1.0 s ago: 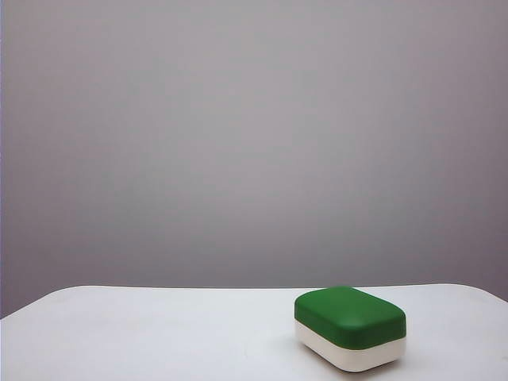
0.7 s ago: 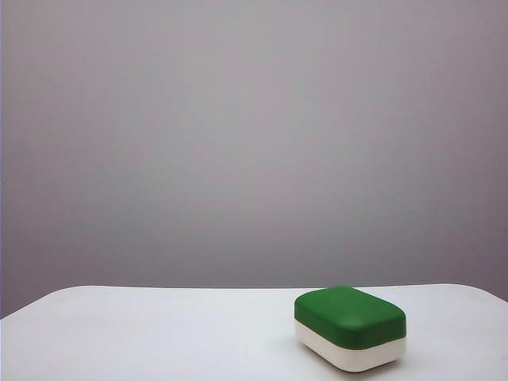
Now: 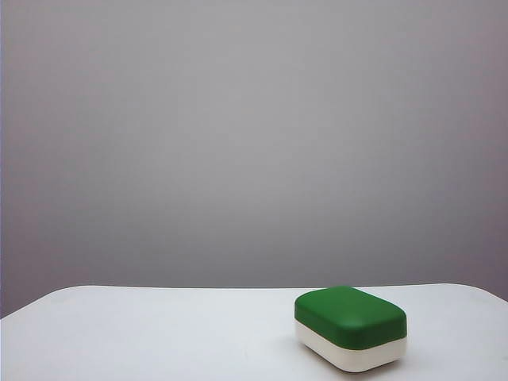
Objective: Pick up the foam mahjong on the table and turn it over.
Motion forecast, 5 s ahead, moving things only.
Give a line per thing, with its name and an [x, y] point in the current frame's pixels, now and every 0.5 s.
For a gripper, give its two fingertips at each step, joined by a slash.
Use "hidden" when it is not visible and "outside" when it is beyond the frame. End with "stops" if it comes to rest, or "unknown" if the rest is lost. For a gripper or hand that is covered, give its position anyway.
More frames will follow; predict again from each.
green and white foam mahjong tile: [350, 328] [350, 328] [350, 328] [350, 328] [350, 328] [352, 326] [410, 293] [414, 304] [317, 287] [331, 279] [383, 305]
robot's left gripper: outside [43, 81]/[45, 80] [74, 122]/[76, 122] [105, 115]/[106, 114] [109, 115]/[109, 114] [108, 115]/[109, 115] [107, 120]/[108, 119] [107, 119]/[108, 119] [106, 127]/[107, 126] [102, 136]/[103, 135] [102, 136]/[103, 136]
robot's right gripper: outside outside [379, 187]/[407, 211] [374, 263]/[407, 292] [351, 289]/[386, 311] [360, 297]/[362, 299] [401, 243]/[404, 243] [409, 268]/[411, 267] [293, 272]/[305, 270] [323, 253]/[328, 251] [371, 295]/[373, 292]

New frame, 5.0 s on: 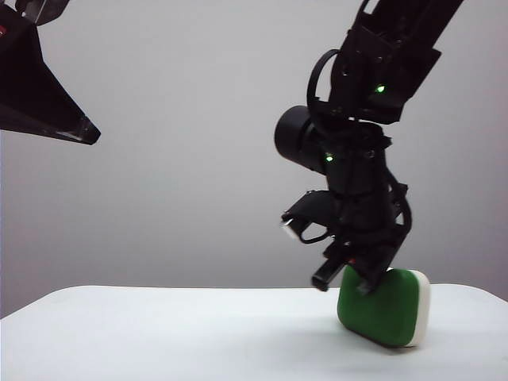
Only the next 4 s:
green and white foam mahjong tile: [383, 306] [330, 309] [323, 310] stops
robot's left gripper: [102, 136]/[103, 136] [101, 138]/[101, 138] [98, 141]/[99, 140] [66, 124]/[67, 124] outside outside outside outside outside
robot's right gripper: [371, 295]/[373, 293] [268, 325]/[298, 321] [312, 196]/[314, 196] [409, 167]/[410, 167] [502, 87]/[503, 88] outside outside outside outside

